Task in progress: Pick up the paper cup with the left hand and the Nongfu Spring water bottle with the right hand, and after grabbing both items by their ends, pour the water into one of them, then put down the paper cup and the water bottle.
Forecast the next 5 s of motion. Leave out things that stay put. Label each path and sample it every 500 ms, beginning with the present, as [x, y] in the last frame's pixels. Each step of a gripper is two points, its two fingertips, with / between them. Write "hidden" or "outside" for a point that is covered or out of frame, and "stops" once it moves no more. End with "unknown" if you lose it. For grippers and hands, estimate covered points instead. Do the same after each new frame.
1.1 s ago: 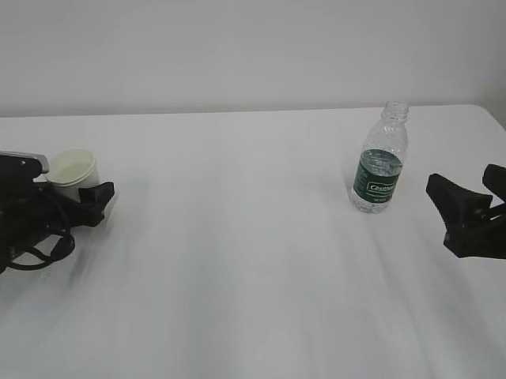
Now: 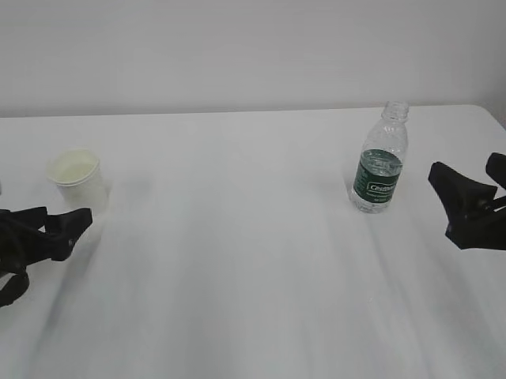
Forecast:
robot's left gripper: [55, 212]/[91, 213] [73, 182]/[104, 190] [46, 137]/[79, 141] outside/[23, 73] outside outside stops
robot's right gripper: [435, 173]/[485, 164] [430, 194]/[480, 183] [429, 189]/[479, 178] [431, 128]/[481, 118] [468, 111]/outside outside outside outside outside stops

